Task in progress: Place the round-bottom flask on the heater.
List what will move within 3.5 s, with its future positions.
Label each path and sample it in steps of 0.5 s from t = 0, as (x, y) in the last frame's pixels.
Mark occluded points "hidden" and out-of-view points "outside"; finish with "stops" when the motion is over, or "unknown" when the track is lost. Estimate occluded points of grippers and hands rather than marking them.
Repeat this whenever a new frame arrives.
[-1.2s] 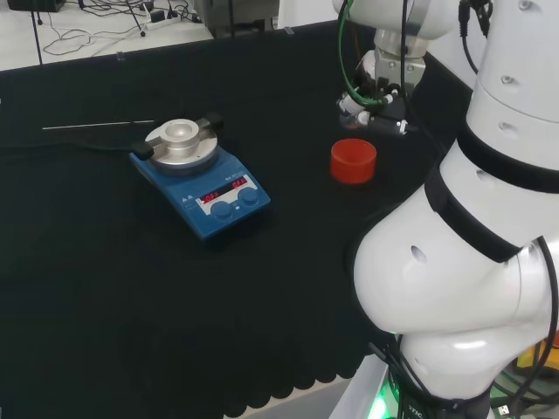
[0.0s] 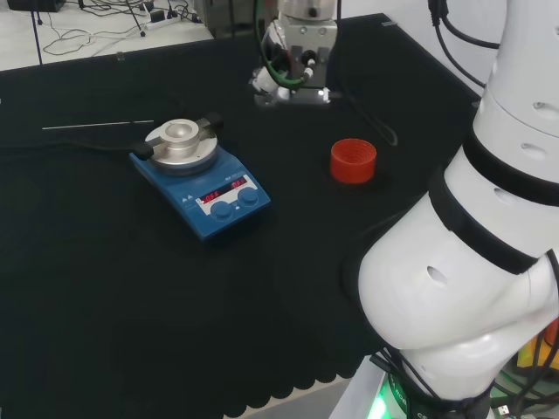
clear round-bottom flask: (266, 93) (241, 88) (206, 96) (186, 106) (178, 116) (178, 119) (179, 122) (179, 124)
robot's hand: (269, 83) (245, 80) (203, 84) (183, 99) (176, 107) (175, 114) (179, 117) (174, 106)

